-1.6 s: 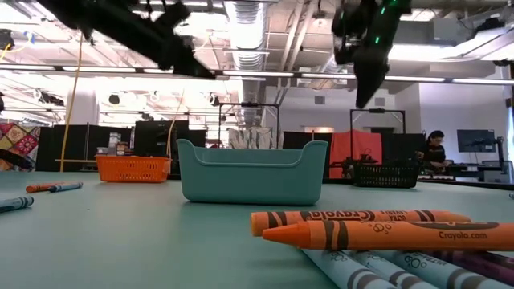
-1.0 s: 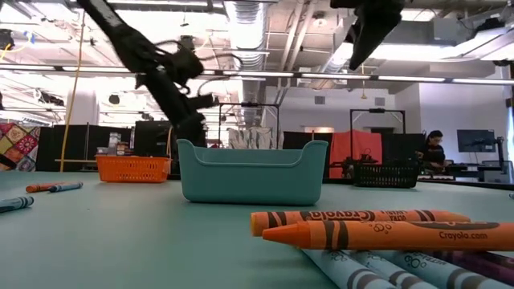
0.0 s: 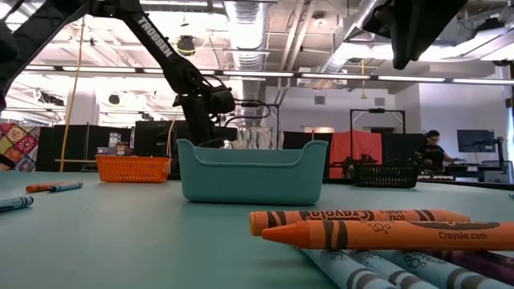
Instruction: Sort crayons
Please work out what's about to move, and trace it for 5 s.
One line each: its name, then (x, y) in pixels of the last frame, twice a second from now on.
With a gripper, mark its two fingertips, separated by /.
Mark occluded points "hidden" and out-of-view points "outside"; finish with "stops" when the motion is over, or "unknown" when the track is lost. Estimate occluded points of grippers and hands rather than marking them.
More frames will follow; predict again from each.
blue crayon: hidden hidden hidden hidden (245, 62) (245, 87) (245, 128) hidden hidden hidden hidden
robot's left gripper: (215, 180)/(217, 181) (217, 186)/(217, 186) (219, 185)/(219, 185) (219, 167)/(219, 167) (223, 98)/(223, 98) (218, 72)/(218, 72) (205, 137)/(204, 137) (215, 139)/(210, 136) (198, 115)/(190, 115) (191, 110)/(185, 111) (176, 132)/(171, 130)
robot's right gripper: (416, 60)/(402, 68) (411, 55)/(398, 64) (412, 53)/(398, 62) (389, 62)/(380, 67) (351, 127)/(349, 126) (355, 156)/(353, 153) (347, 147)/(346, 145) (344, 136)/(342, 134) (329, 137)/(328, 135) (307, 137)/(306, 137) (287, 154)/(285, 154)

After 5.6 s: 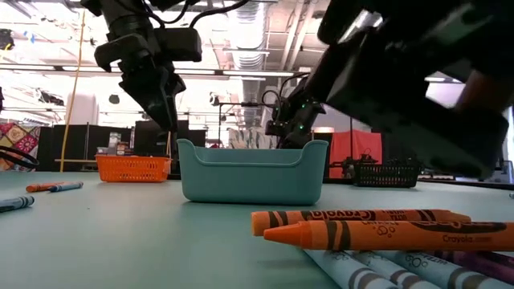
blue crayon: hidden hidden hidden hidden hidden hidden (256, 118) (258, 87) (262, 89) (245, 120) (251, 143)
robot's left gripper: (176, 131)/(170, 130) (181, 129)/(176, 127) (186, 127)/(181, 124) (189, 125)/(184, 123) (188, 125)/(184, 123) (189, 125)/(183, 124) (191, 129)/(186, 131) (197, 131)/(194, 134) (199, 134)/(198, 135) (195, 136)/(194, 136) (204, 132)/(203, 132)
robot's right gripper: (278, 171)/(276, 171) (277, 172)/(274, 173) (276, 180)/(274, 181) (283, 184)/(282, 184) (284, 185)/(284, 185) (286, 167)/(286, 167) (282, 117)/(282, 117) (302, 82)/(302, 82) (312, 89)/(312, 89) (290, 121)/(290, 121) (290, 137)/(289, 137)

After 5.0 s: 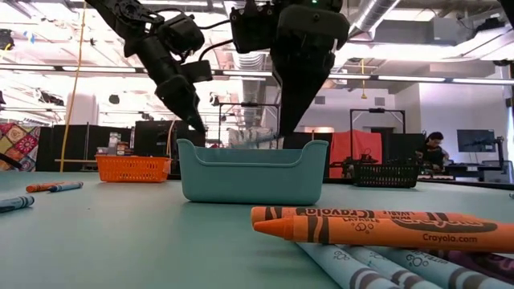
purple crayon: hidden hidden hidden hidden hidden hidden hidden (280, 112) (293, 54) (298, 27) (309, 13)
robot's left gripper: (204, 132)/(203, 132) (224, 157)/(224, 157) (238, 162)/(239, 163) (239, 177)/(241, 177) (236, 189)/(237, 189) (238, 186)/(238, 186) (248, 167)/(248, 167) (273, 119)/(273, 119) (282, 52)/(282, 52) (288, 38)/(288, 37) (300, 21)/(300, 21)
robot's right gripper: (290, 137)/(289, 137) (307, 140)/(305, 139) (350, 149)/(344, 146) (378, 137)/(372, 135) (410, 95)/(408, 96) (411, 87)/(409, 87) (409, 77)/(408, 74) (389, 33)/(390, 33) (388, 5)/(388, 6) outside (343, 16)/(340, 21)

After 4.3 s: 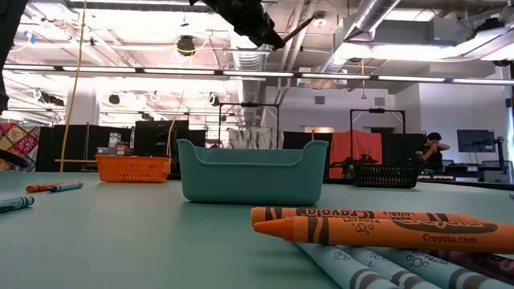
purple crayon: (294, 33) (304, 18) (315, 4) (317, 2) (319, 2) (319, 1) (319, 2) (347, 84) (369, 148) (372, 158) hidden
robot's left gripper: (283, 43)/(283, 43) (295, 27)/(295, 27) (309, 14)/(309, 14) (318, 6)/(318, 6) (321, 1)/(321, 1) outside (322, 2)/(322, 0) (282, 83)/(279, 79) (233, 136)/(223, 137) (213, 98)/(203, 100) (155, 72)/(141, 70)
robot's right gripper: outside (350, 13)/(348, 17) (335, 8)/(331, 13) outside outside outside outside (339, 79)/(339, 79) (360, 144)/(360, 144) (369, 158)/(369, 158) (373, 161)/(374, 160)

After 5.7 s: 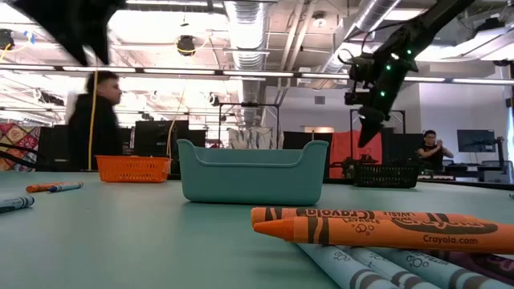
blue crayon: (12, 205) (12, 205) (12, 205) (13, 205) (14, 205) (14, 206) (16, 203) (67, 162) (211, 85) (257, 94) (263, 136)
orange crayon: (365, 220) (365, 220) (365, 220) (365, 220) (365, 220) (365, 220) (387, 222) (394, 223) stops
orange crayon: (390, 233) (390, 233) (390, 233) (390, 233) (390, 233) (390, 233) (404, 234) (409, 231) stops
robot's left gripper: (108, 65)/(88, 66) (67, 129)/(23, 132) (79, 169)/(17, 173) (67, 188)/(21, 193) (46, 188)/(1, 193) (24, 221)/outside (20, 216)/(16, 216) (65, 164)/(65, 164) (203, 102)/(203, 102) (238, 104)/(238, 104) (241, 147)/(239, 147)
robot's right gripper: (359, 146)/(359, 145) (339, 124)/(339, 124) (337, 116)/(336, 117) (348, 99)/(346, 101) (349, 86)/(348, 88) (350, 83)/(348, 85) (350, 81)/(349, 83) (351, 81)/(349, 84) (360, 80)/(357, 82) (394, 66)/(388, 69) (442, 81)/(434, 84)

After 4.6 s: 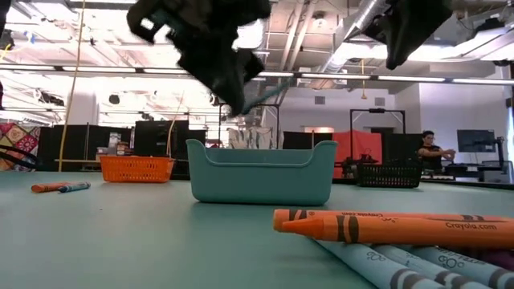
blue crayon: (266, 96) (263, 136) hidden hidden hidden hidden hidden hidden hidden hidden hidden
orange crayon: hidden hidden hidden hidden hidden hidden hidden hidden hidden (443, 62) (394, 5)
robot's left gripper: (241, 113)/(241, 113) (240, 150)/(237, 149) (235, 152)/(226, 151) (246, 133)/(229, 134) (269, 102)/(252, 104) (272, 99)/(255, 102) (274, 102)/(259, 105) (265, 74)/(252, 76) (274, 69)/(262, 70) (313, 33)/(307, 33) outside
robot's right gripper: (398, 64)/(392, 67) (462, 98)/(453, 100) outside outside outside outside outside outside outside (444, 59)/(444, 59) outside

